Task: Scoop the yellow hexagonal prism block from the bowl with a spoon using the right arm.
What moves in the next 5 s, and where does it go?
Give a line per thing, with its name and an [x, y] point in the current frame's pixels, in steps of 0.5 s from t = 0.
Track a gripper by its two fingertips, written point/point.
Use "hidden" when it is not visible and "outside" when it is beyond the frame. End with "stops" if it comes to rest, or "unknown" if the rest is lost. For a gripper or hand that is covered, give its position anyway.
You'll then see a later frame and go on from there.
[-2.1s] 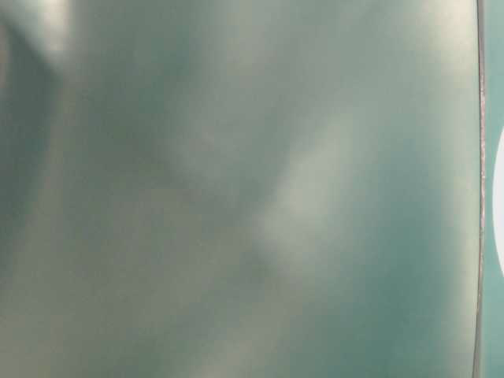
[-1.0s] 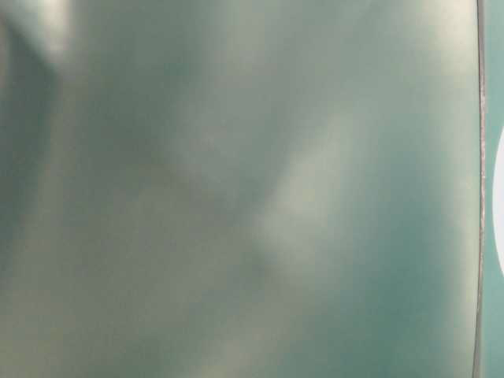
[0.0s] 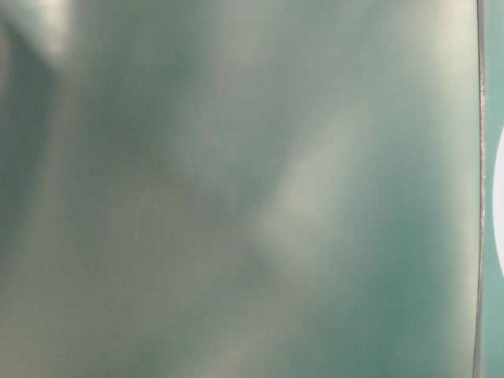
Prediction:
red plastic spoon: hidden hidden hidden [462, 84] [475, 98] [482, 115] [481, 156] [479, 173] [478, 185] [477, 196] [478, 205]
black robot gripper: outside outside outside [449, 72]/[445, 83] [489, 99]/[488, 108] [502, 131]/[502, 138] [502, 168]/[502, 174] [501, 182]/[497, 188] [495, 191]/[491, 197] [490, 199]/[486, 205] [484, 204]/[480, 210]

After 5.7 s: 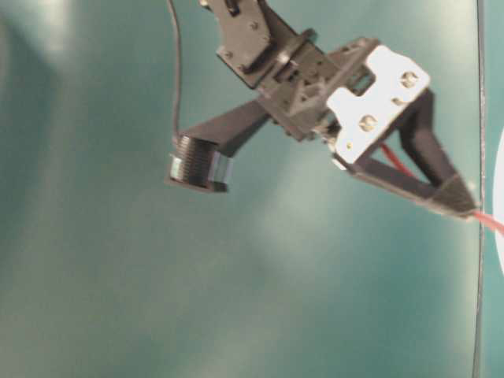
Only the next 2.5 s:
red plastic spoon: [480, 217] [356, 213] [252, 150] [249, 151] [247, 154] [247, 156]
yellow hexagonal prism block: hidden [371, 283] [255, 195] [251, 196] [249, 199] [248, 201]
black robot gripper: [476, 209]/[471, 216] [337, 183]/[331, 191] [240, 115]/[231, 121] [236, 116]/[228, 122] [235, 118]/[226, 125] [234, 120]/[225, 127]

